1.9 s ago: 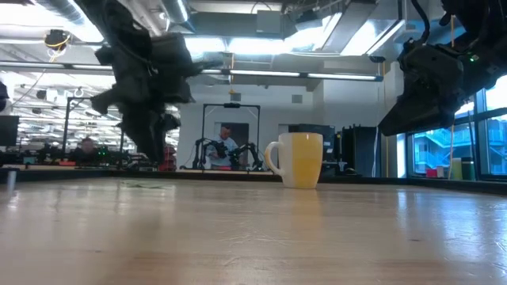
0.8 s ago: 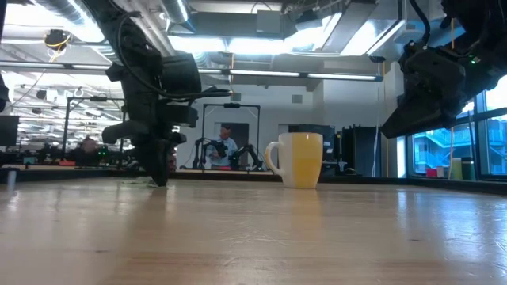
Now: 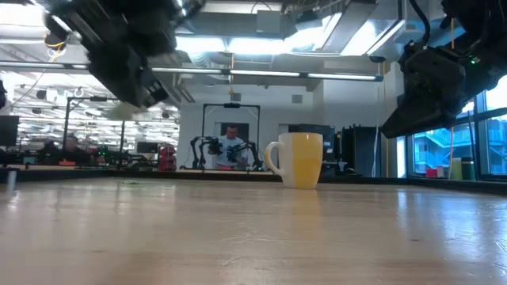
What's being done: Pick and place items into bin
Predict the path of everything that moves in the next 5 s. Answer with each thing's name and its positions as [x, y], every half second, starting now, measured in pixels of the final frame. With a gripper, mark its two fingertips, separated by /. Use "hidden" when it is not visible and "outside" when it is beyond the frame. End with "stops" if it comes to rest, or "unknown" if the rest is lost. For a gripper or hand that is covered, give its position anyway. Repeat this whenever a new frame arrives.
pale green paper scrap: [124, 111] [14, 38] hidden hidden hidden hidden hidden hidden hidden hidden hidden
robot's left gripper: [139, 112]/[138, 111] [26, 26]/[25, 25] outside outside outside [43, 64]/[27, 55] [120, 86]/[116, 86] [154, 99]/[151, 98] [139, 147]/[137, 147] [128, 167]/[129, 167] [127, 179]/[128, 179]

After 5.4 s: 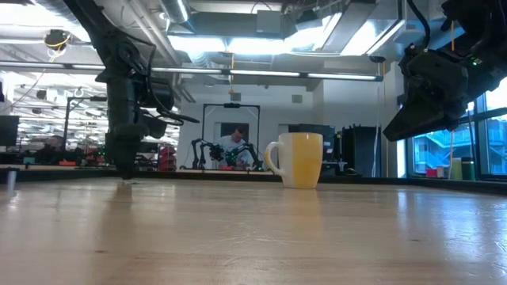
pale green paper scrap: [130, 182] [130, 182] [132, 179] [132, 163] [106, 113] [66, 70] hidden hidden hidden hidden hidden
robot's left gripper: [127, 179]/[129, 179] [125, 182]/[128, 182] [124, 186]/[124, 186] [132, 164]/[132, 164] [110, 122]/[110, 122] outside outside outside outside [138, 21]/[130, 13] [154, 32]/[151, 28]
robot's right gripper: [385, 135]/[388, 139] [385, 135]/[388, 139] [385, 135]/[388, 139] [385, 135]/[389, 139] [385, 135]/[389, 139] [385, 135]/[389, 139] [383, 133]/[387, 137] [383, 133]/[387, 137] [383, 133]/[387, 137] [376, 129]/[379, 135] [383, 82]/[383, 91]

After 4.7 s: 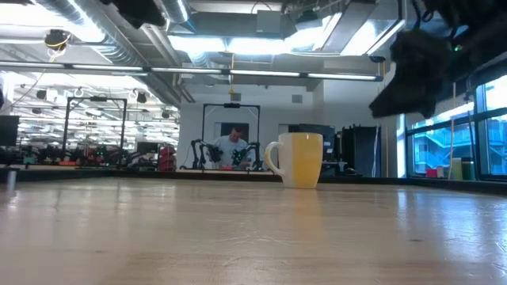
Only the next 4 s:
robot's left gripper: [162, 22]/[157, 17] [145, 40]/[142, 36] [125, 38]/[123, 33] [133, 41]/[130, 37] [136, 72]/[134, 68] [139, 75]/[138, 71] stops
robot's right gripper: [371, 112]/[373, 119] [393, 77]/[392, 85] [404, 55]/[402, 65] [403, 72]/[400, 80] [399, 75]/[395, 84] stops

